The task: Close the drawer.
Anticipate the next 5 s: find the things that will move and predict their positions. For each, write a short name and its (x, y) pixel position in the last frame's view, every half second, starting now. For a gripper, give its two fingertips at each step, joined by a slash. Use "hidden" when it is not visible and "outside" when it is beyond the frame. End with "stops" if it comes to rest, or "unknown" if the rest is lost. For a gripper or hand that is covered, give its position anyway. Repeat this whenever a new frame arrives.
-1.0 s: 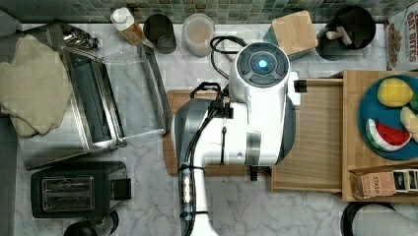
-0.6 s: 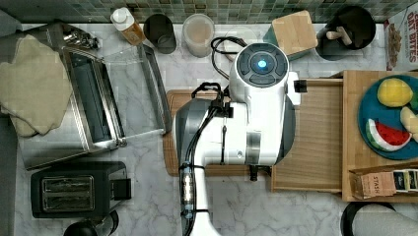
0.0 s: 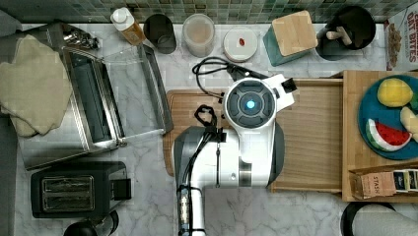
wooden drawer: (308, 134) (308, 134) (308, 134) (308, 134) (308, 134) (315, 134) (327, 134) (361, 134) (372, 134) stops
gripper: (247, 110)/(242, 107) (233, 116)/(226, 115) (234, 113)/(228, 112) (239, 128)/(233, 127) (244, 126)/(239, 125) (258, 130)/(252, 131) (271, 128)/(265, 128) (307, 131)/(302, 130) (321, 129)/(315, 129) stops

